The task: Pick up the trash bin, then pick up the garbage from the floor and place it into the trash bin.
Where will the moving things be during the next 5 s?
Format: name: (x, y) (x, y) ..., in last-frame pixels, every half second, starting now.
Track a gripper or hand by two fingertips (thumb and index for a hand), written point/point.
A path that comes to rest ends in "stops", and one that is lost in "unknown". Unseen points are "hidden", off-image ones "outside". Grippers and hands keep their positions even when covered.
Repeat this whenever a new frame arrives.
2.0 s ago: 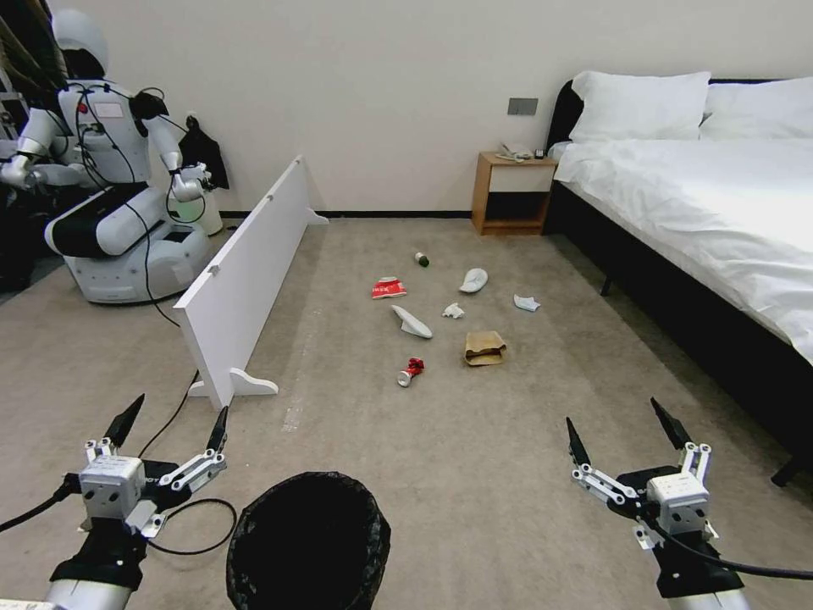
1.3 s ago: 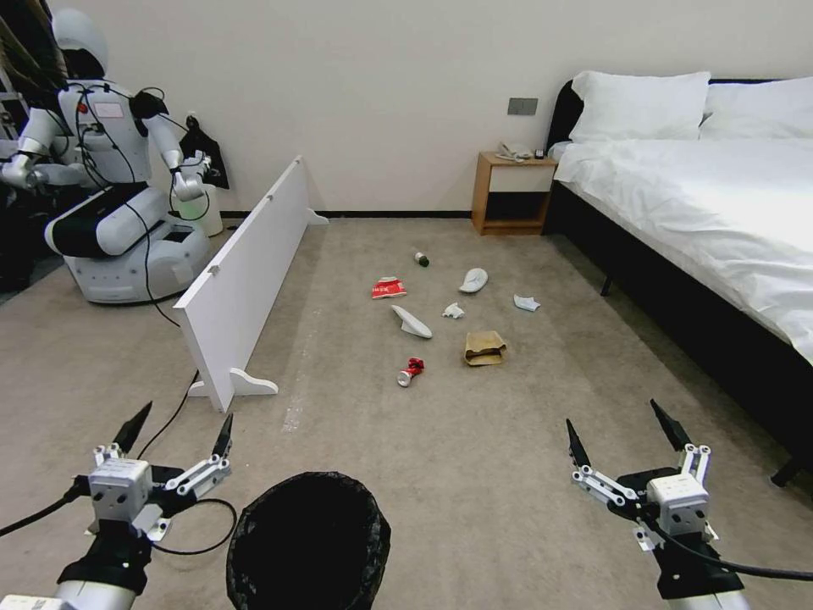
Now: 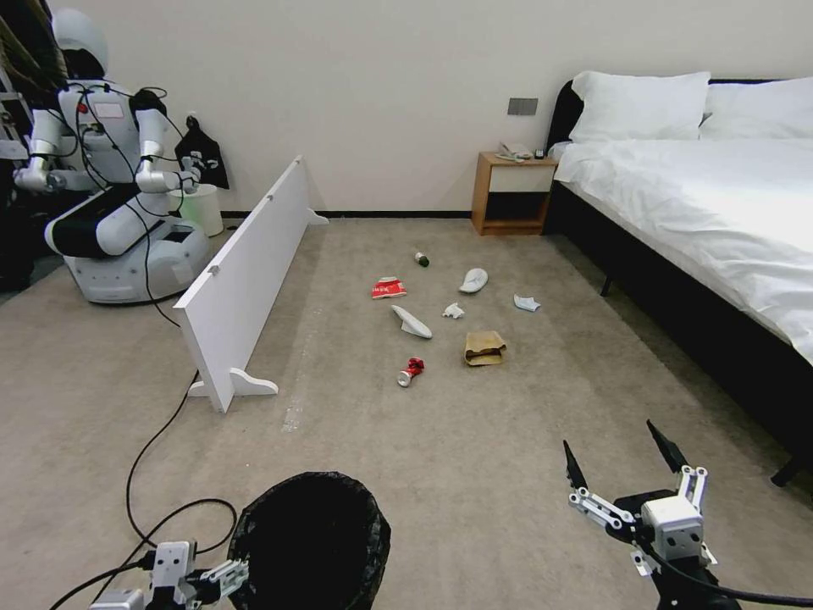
trash bin with black liner: (309, 549) (309, 549) (309, 549) (309, 549) (309, 549) (304, 553) (305, 557) (294, 558) (278, 529) (270, 514) (272, 511)
robot's left gripper: (188, 550)/(249, 548) (185, 562)/(245, 557) (186, 566)/(245, 559) (198, 562)/(256, 555) (192, 568)/(247, 558) (218, 564)/(239, 560) (232, 567)/(236, 566) (212, 547)/(216, 547) (197, 498)/(201, 498) (191, 473)/(195, 472) (194, 472)/(199, 471)
robot's right gripper: (651, 431)/(567, 449) (646, 431)/(562, 450) (635, 436)/(554, 456) (624, 437)/(545, 459) (618, 439)/(541, 461) (618, 441)/(540, 462) (619, 440)/(541, 461) (637, 436)/(557, 452) (666, 451)/(584, 464) (637, 471)/(561, 486) (613, 483)/(542, 502)

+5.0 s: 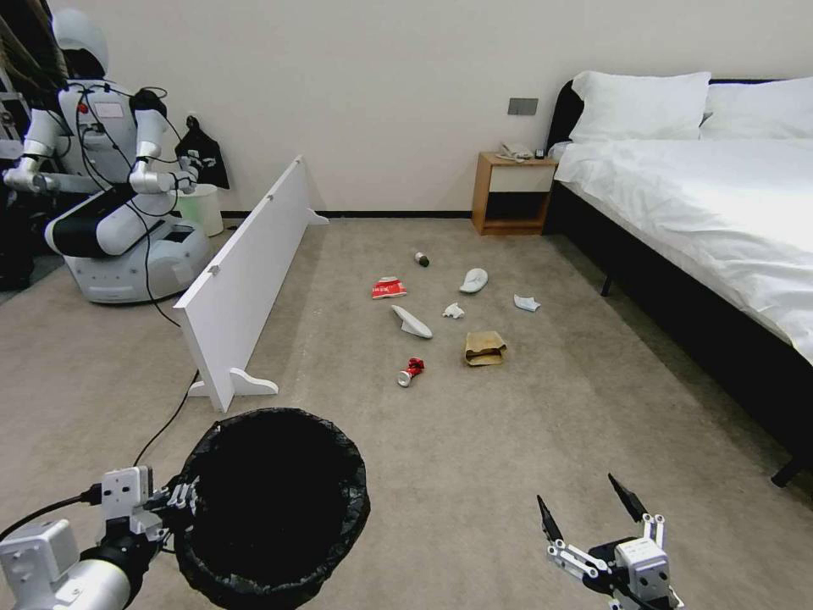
crushed red soda can: (410, 372) (410, 372) (410, 372) (410, 376) (410, 386) (411, 399) (412, 413) (413, 432) (414, 456) (415, 497) (416, 537)
brown paper bag: (484, 348) (484, 348) (484, 348) (485, 352) (488, 361) (491, 372) (494, 383) (500, 399) (507, 421) (516, 454) (526, 488)
robot's left gripper: (194, 472)/(199, 471) (195, 484)/(199, 483) (197, 484)/(202, 483) stops

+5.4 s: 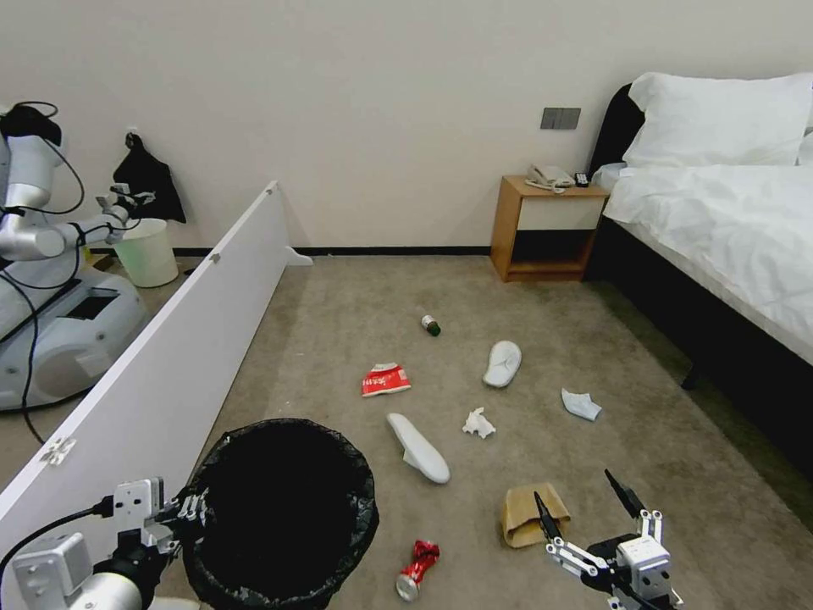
trash bin with black liner: (280, 518) (275, 521) (270, 524) (267, 526) (262, 532) (257, 539) stops
crushed red soda can: (417, 569) (418, 584) (420, 598) (422, 608) stops
brown paper bag: (533, 515) (538, 528) (543, 542) (546, 553) stops
human hand on the left: outside outside outside outside outside outside outside outside (63, 104)/(69, 112) (66, 122)/(68, 129) (68, 140)/(68, 147)
human hand on the right: outside outside outside outside outside outside outside outside (63, 89)/(75, 89) (83, 106)/(94, 107) (102, 123)/(112, 124)
robot's left gripper: (204, 483)/(208, 482) (201, 485)/(205, 484) (198, 489)/(202, 488) (189, 495)/(193, 494) (186, 501)/(190, 500) (179, 511)/(184, 510) stops
robot's right gripper: (610, 479)/(539, 499) (617, 477)/(545, 495) (583, 547)/(520, 561) (552, 590)/(494, 607) (519, 608)/outside (501, 608)/(448, 608) outside/(431, 608) outside/(411, 608) outside/(406, 605) stops

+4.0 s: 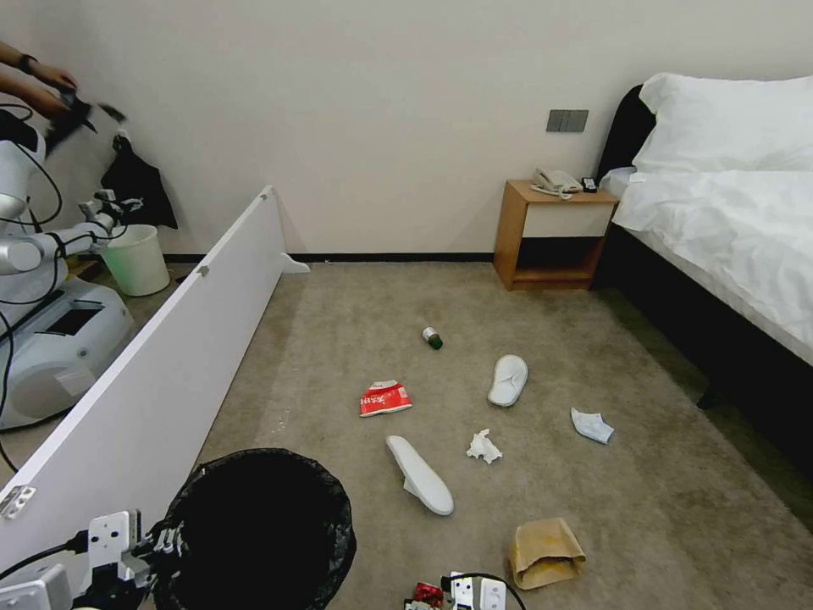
trash bin with black liner: (254, 544) (254, 544) (254, 544) (254, 543) (254, 543) (261, 544) (276, 539) (292, 530) (295, 524) (296, 514) (295, 511)
crushed red soda can: (422, 608) (421, 608) (420, 608) (417, 608) (421, 606) (451, 569) (505, 476) (567, 360) (510, 333) (437, 308) (342, 333)
human hand on the left: (63, 104)/(69, 112) (66, 122)/(68, 129) (68, 140)/(68, 147) (63, 152)/(60, 158) outside outside outside outside outside outside outside
human hand on the right: (63, 89)/(75, 89) (83, 106)/(94, 107) (102, 123)/(112, 124) (116, 134)/(127, 136) outside outside outside outside outside outside outside
robot's left gripper: (177, 517)/(182, 516) (178, 516)/(183, 515) (177, 517)/(182, 516) (177, 516)/(181, 515) (177, 516)/(181, 515) (182, 518)/(186, 517) (206, 507)/(210, 506) (220, 495)/(224, 495) (220, 502)/(224, 501) (228, 470)/(232, 469) (224, 458)/(228, 457)
robot's right gripper: outside/(406, 605) outside/(402, 600) outside/(403, 603) outside/(401, 605) (429, 607)/(418, 604) (447, 592)/(439, 591) (510, 453)/(502, 453) (569, 351)/(559, 355) (506, 342)/(499, 351) (417, 297)/(411, 307) (305, 307)/(298, 317)

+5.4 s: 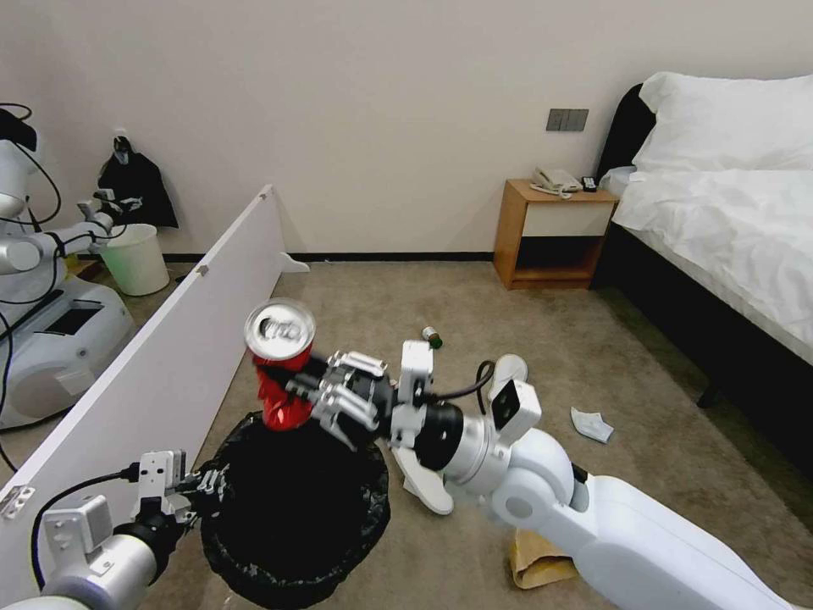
trash bin with black liner: (293, 511) (307, 520) (310, 520) (311, 517) (311, 517) (310, 518) (307, 517) (302, 517) stops
crushed red soda can: (282, 362) (289, 410) (299, 423) (301, 444) (307, 515) (311, 554) (308, 552) (302, 553) stops
robot's left gripper: (228, 464)/(232, 463) (235, 481)/(238, 481) (238, 484)/(241, 483) (237, 481)/(240, 480) (238, 480)/(242, 479) (236, 481)/(240, 480) (231, 476)/(235, 475) (224, 480)/(228, 479) stops
robot's right gripper: (269, 366)/(263, 379) (279, 407)/(273, 420) (292, 417)/(287, 430) (298, 419)/(289, 438) (312, 410)/(282, 477) (317, 406)/(284, 480) (477, 335)/(431, 353) (585, 376)/(532, 379) (614, 458)/(561, 475) (642, 507)/(595, 532) (625, 540)/(582, 566)

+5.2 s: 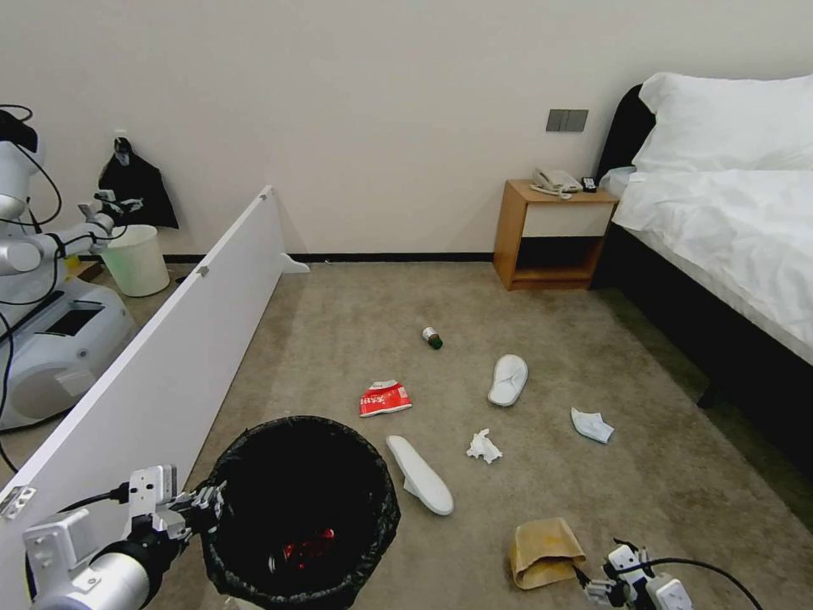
trash bin with black liner: (300, 515) (299, 515) (299, 515) (299, 515) (301, 515) (302, 515) (302, 516) (305, 516) (308, 517) (310, 523) (313, 526)
crushed red soda can: (301, 550) (300, 552) (300, 552) (300, 552) (302, 552) (302, 552) (302, 553) (306, 554) (309, 555) (310, 561) (311, 566)
brown paper bag: (546, 553) (546, 553) (546, 553) (546, 553) (546, 553) (546, 553) (545, 550) (564, 502) (583, 454) (556, 370) (485, 324)
robot's left gripper: (223, 477)/(227, 477) (222, 479)/(226, 478) (222, 479)/(226, 478) (223, 478)/(227, 477) (225, 477)/(229, 476) (226, 477)/(230, 476) (226, 478)/(230, 477) (227, 477)/(231, 476) (231, 480)/(235, 479) (237, 487)/(241, 486) (240, 490)/(243, 489)
robot's right gripper: (618, 547)/(576, 573) (613, 560)/(574, 586) (609, 552)/(569, 577) (611, 556)/(571, 578) (611, 553)/(570, 573) (602, 552)/(567, 569) (578, 551)/(565, 557) (578, 550)/(578, 550) (605, 483)/(605, 483) (608, 321)/(608, 321) (529, 295)/(528, 295)

